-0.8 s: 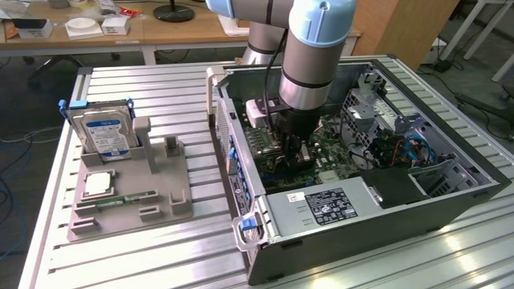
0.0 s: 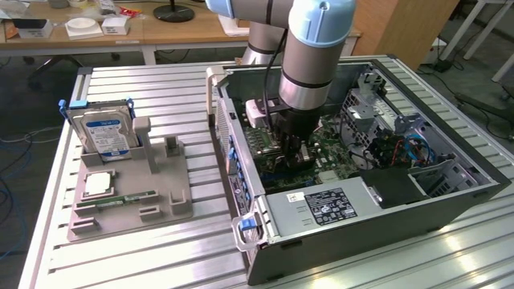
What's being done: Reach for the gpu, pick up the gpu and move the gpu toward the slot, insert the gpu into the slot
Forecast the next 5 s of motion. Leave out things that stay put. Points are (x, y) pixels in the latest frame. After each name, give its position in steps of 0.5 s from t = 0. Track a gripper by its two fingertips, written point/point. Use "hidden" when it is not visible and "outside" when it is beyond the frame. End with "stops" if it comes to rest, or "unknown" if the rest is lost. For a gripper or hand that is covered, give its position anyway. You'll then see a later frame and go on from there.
gripper: (283, 163)/(286, 169) (282, 165)/(285, 171) (282, 165)/(285, 171) (282, 165)/(285, 171) (281, 163)/(285, 172) (282, 161)/(286, 170) (283, 156)/(287, 165) (285, 151)/(289, 161) (286, 152)/(289, 159) stops

